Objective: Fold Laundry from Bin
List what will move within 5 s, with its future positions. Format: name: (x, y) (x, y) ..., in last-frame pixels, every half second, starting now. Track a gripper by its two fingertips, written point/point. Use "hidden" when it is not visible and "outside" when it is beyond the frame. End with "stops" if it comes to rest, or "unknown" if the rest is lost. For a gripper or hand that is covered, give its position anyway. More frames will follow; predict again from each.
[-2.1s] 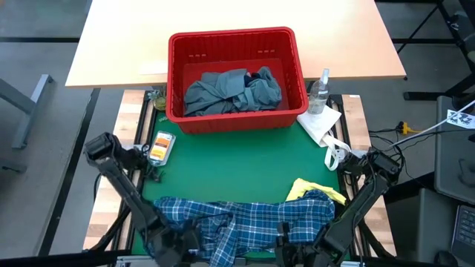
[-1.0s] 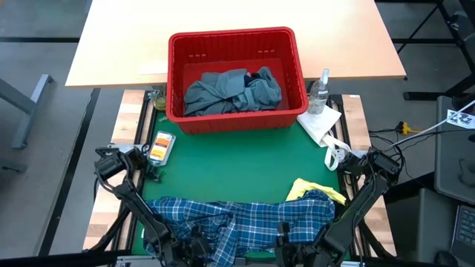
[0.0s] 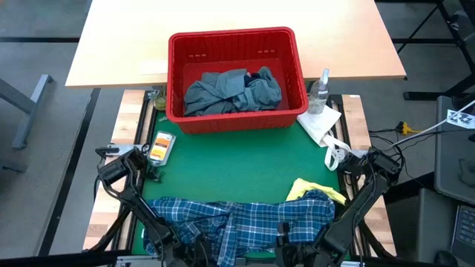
left gripper: (217, 260)/(215, 263) (243, 254)/(242, 257) (269, 212)/(267, 216) (270, 213)/(268, 216) (271, 210)/(268, 218) (271, 209)/(268, 219) (271, 209)/(268, 219) (271, 209)/(268, 219) (267, 210)/(264, 221) (256, 217)/(251, 230) (238, 221)/(234, 233)
right gripper: (273, 248)/(275, 256) (265, 251)/(266, 262) (272, 243)/(272, 257) (277, 245)/(276, 258) (275, 258)/(275, 265) (271, 258)/(272, 266) (268, 254)/(269, 264) (267, 255)/(268, 262) (270, 257)/(270, 260) (278, 257)/(279, 261) (286, 260)/(286, 263)

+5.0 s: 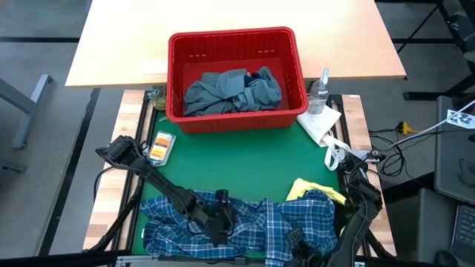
left gripper: (238, 221)/(234, 233) (231, 231)/(228, 237) (228, 236)/(226, 240) (228, 236)/(226, 240) (228, 236)/(226, 240) (228, 236)/(226, 240) (228, 236)/(226, 240) (228, 236)/(225, 240) (228, 235)/(225, 242) (224, 228)/(219, 236) (214, 213)/(204, 219)
right gripper: (286, 260)/(286, 263) (296, 257)/(297, 261) (309, 247)/(309, 251) (314, 233)/(315, 237) (315, 232)/(316, 238) (309, 233)/(312, 244) (283, 231)/(286, 243) (265, 230)/(268, 241) (281, 227)/(285, 236) (292, 226)/(295, 233) (294, 226)/(296, 231)

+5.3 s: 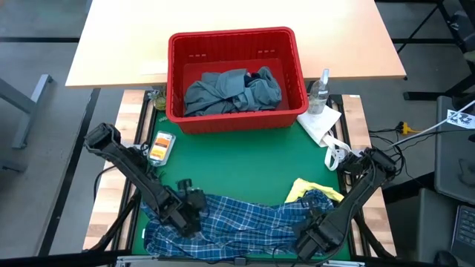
left gripper: (207, 203)/(196, 209) (200, 198)/(194, 202) (186, 198)/(183, 200) (178, 200)/(175, 202) (178, 200)/(175, 202) (179, 200)/(176, 203) (180, 201)/(177, 203) (180, 201)/(177, 204) (180, 202)/(177, 204) (181, 203)/(177, 206) (184, 200)/(175, 204)
right gripper: (295, 225)/(296, 229) (293, 225)/(295, 229) (291, 224)/(293, 228) (288, 222)/(290, 226) (285, 224)/(288, 230) (273, 233)/(275, 243) (270, 239)/(273, 248) (285, 240)/(287, 245) (299, 244)/(301, 248) stops

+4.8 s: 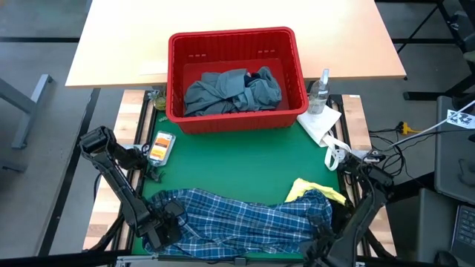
left gripper: (183, 204)/(176, 208) (186, 194)/(174, 198) (189, 191)/(183, 194) (182, 195)/(179, 197) (172, 200)/(169, 202) (169, 202)/(166, 204) stops
right gripper: (301, 245)/(303, 249) (300, 245)/(301, 249) (300, 245)/(301, 249) (299, 244)/(301, 248) (295, 236)/(297, 243) (287, 225)/(289, 234) (285, 220)/(287, 232) (279, 242)/(281, 254) (278, 250)/(283, 260) (285, 252)/(287, 258) (287, 257)/(288, 261)

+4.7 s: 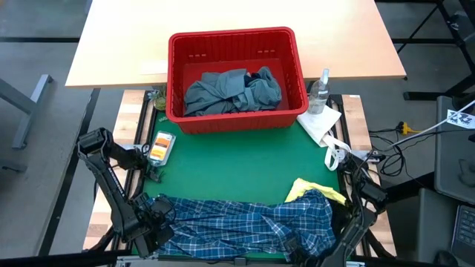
left gripper: (168, 202)/(165, 204) (168, 202)/(165, 204) (168, 202)/(165, 204) (168, 201)/(165, 203) (172, 196)/(169, 198) (178, 190)/(175, 192) (178, 191)/(174, 194) (176, 197)/(170, 199) (175, 205)/(165, 206) (177, 216)/(167, 217) (181, 219)/(172, 221)
right gripper: (287, 254)/(289, 259) (287, 258)/(288, 262) (291, 258)/(293, 262) (303, 247)/(304, 250) (314, 226)/(315, 229) (321, 206)/(322, 210) (321, 206)/(321, 211) (322, 209)/(323, 216) (321, 218)/(323, 229) (313, 230)/(315, 242) (309, 235)/(312, 245)

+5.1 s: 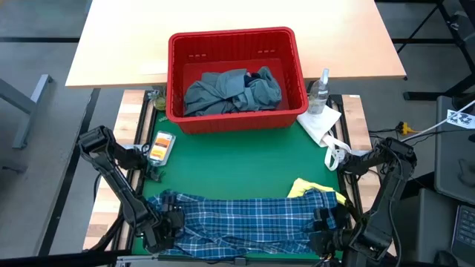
left gripper: (182, 219)/(173, 222) (180, 224)/(177, 226) (174, 233)/(171, 236) (176, 229)/(173, 231) (180, 213)/(177, 215) (178, 200)/(175, 202) (178, 203)/(172, 205) (195, 217)/(186, 220) (212, 234)/(202, 240) (211, 246)/(202, 251) (208, 248)/(202, 252)
right gripper: (309, 236)/(311, 245) (309, 237)/(310, 243) (309, 239)/(310, 242) (308, 236)/(309, 239) (299, 214)/(300, 218) (299, 208)/(300, 212) (299, 213)/(300, 219) (293, 222)/(295, 233) (288, 233)/(290, 244) (283, 239)/(286, 249) (285, 244)/(287, 252)

